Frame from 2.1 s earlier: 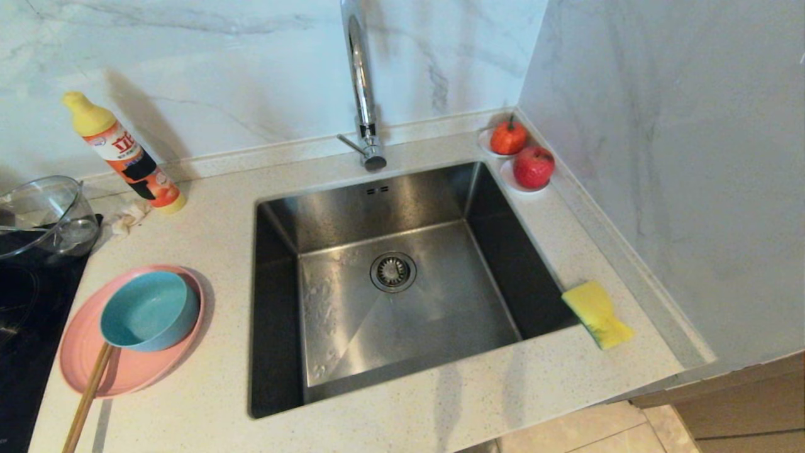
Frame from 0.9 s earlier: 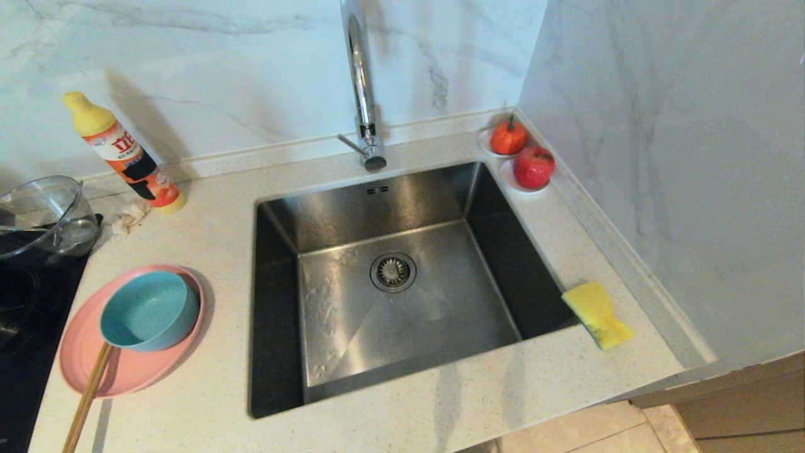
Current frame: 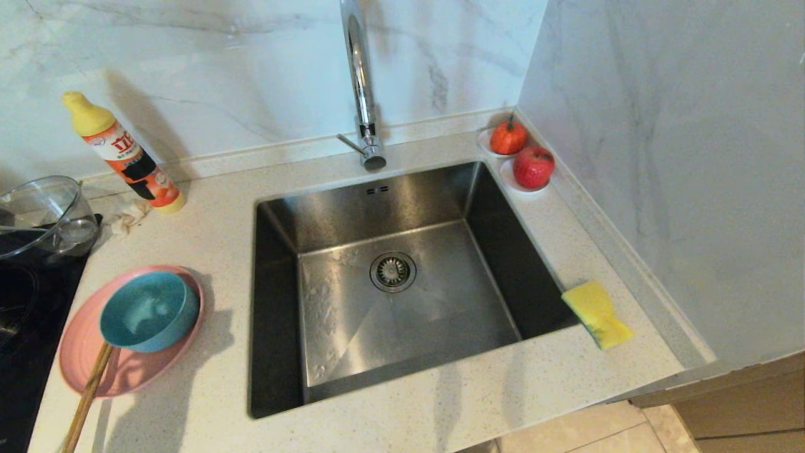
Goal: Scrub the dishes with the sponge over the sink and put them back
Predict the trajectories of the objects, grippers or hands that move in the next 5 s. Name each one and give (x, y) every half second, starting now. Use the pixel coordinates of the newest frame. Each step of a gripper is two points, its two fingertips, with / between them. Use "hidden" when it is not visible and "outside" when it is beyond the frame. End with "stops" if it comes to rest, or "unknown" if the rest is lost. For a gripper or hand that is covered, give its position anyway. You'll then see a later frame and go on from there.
orange and yellow dish soap bottle: (127, 155) (127, 155) (127, 155) (127, 155) (127, 155) (127, 155) (127, 153) (127, 150) (128, 147) (128, 144) (113, 124)
robot's left gripper: outside (105, 205)/(107, 205) (142, 197)/(146, 196) (131, 208)/(173, 193) (114, 205)/(169, 183) (118, 196)/(174, 172) (128, 184)/(181, 161) (132, 175)/(184, 153) (123, 170)/(175, 148) (133, 173)/(167, 158) (141, 168)/(165, 157)

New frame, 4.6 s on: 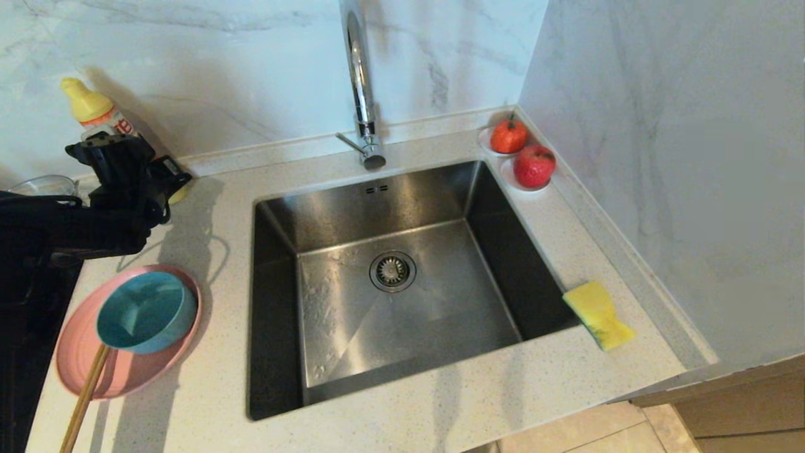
orange and yellow dish soap bottle: (128, 143) (109, 119) (89, 95) (59, 48) (26, 5) (54, 3) (172, 6) (312, 34) (455, 66) (568, 109) (565, 193)
robot's left gripper: (138, 173)/(166, 160) (141, 168)/(165, 157) (112, 132)/(140, 119) (75, 86)/(112, 72) outside outside outside/(232, 4) outside/(367, 25) (418, 55)/(467, 88) (496, 168)/(531, 205) (519, 241)/(543, 278)

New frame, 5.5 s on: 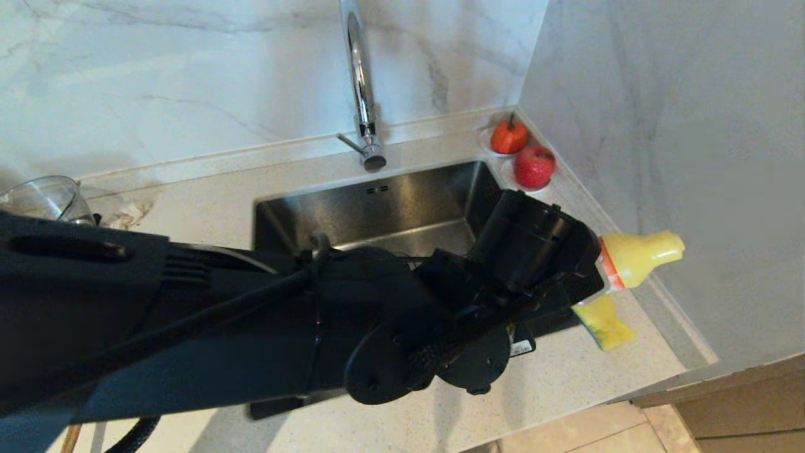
orange and yellow dish soap bottle: (562, 272) (547, 294) (534, 315) (526, 320) (524, 316) (525, 309) (526, 303) (526, 303) (526, 302) (526, 300) (527, 296)
robot's left gripper: (494, 271)/(510, 307) (489, 276)/(499, 310) (479, 292)/(485, 325) (472, 298)/(476, 329) (475, 291)/(479, 321) (470, 285)/(474, 314) (469, 282)/(471, 310) (473, 284)/(474, 311) (471, 281)/(473, 308) (469, 276)/(469, 304) (467, 268)/(467, 295)

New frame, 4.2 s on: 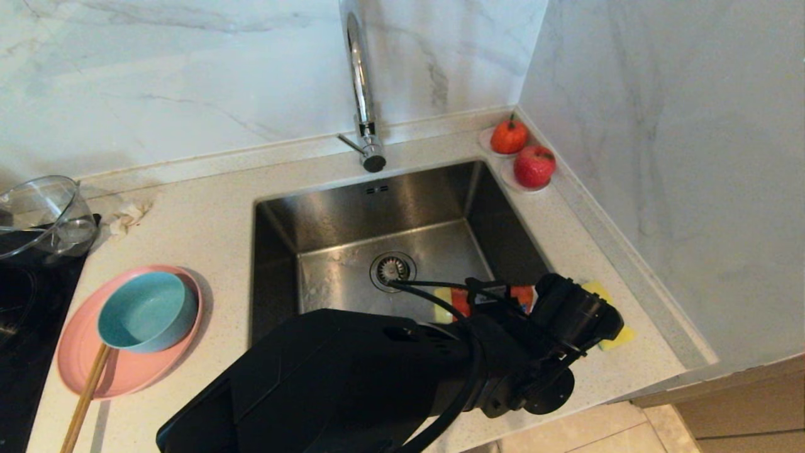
orange and yellow dish soap bottle: (526, 302) (527, 298) (528, 294) (531, 288) (529, 292) (528, 295) (527, 300) (525, 302) (528, 282) (536, 248) (540, 190)
robot's left gripper: (471, 280)/(472, 308) (469, 273)/(469, 301) (468, 268)/(467, 296) (477, 259)/(475, 287) (482, 259)/(479, 286) (484, 262)/(480, 289) (483, 271)/(478, 298) (481, 270)/(477, 297) (481, 264)/(477, 292) (480, 228)/(482, 257) (473, 183)/(486, 211)

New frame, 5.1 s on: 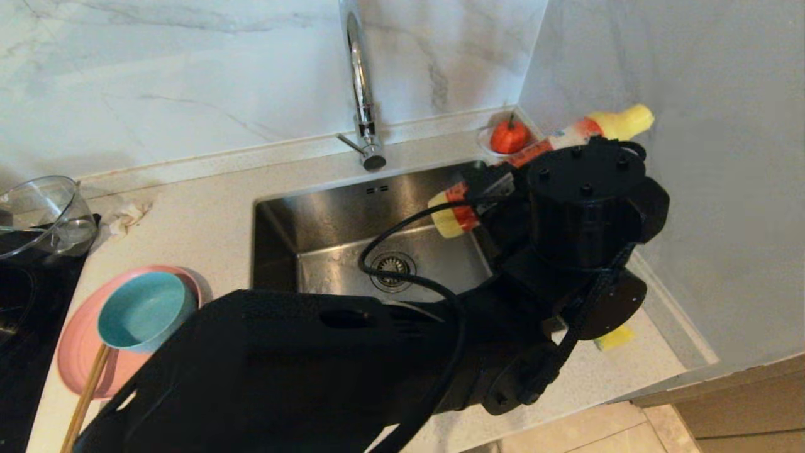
orange and yellow dish soap bottle: (540, 170) (480, 98) (421, 25) (355, 7) hidden hidden hidden hidden (13, 0) (2, 41) (36, 69)
robot's left gripper: (467, 167)/(483, 195) (413, 67)/(448, 100) outside/(420, 23) outside outside outside outside outside outside outside/(34, 54) (52, 115)/(96, 106)

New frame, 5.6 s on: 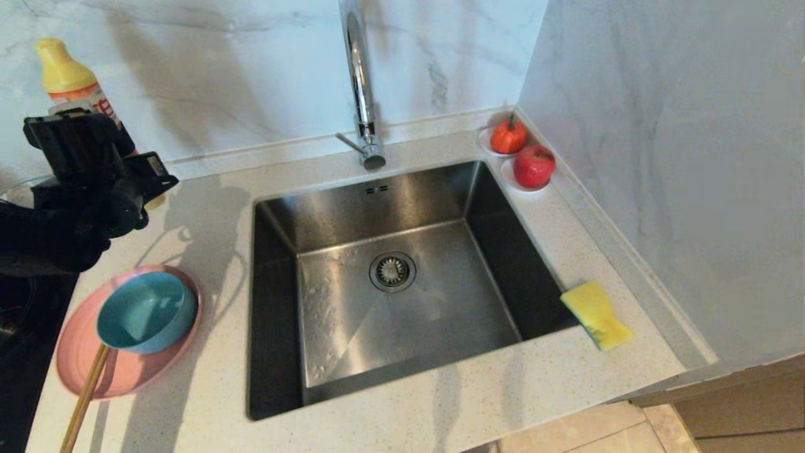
orange and yellow dish soap bottle: (104, 130) (124, 145) (128, 150) (131, 154) stops
robot's left gripper: (109, 168)/(144, 159) (130, 181)/(161, 171) (131, 178)/(160, 167) (134, 182)/(162, 171) (136, 183)/(163, 172) (126, 183)/(169, 166) (88, 147)/(146, 124) outside/(69, 21) outside outside (64, 134)/(66, 133)

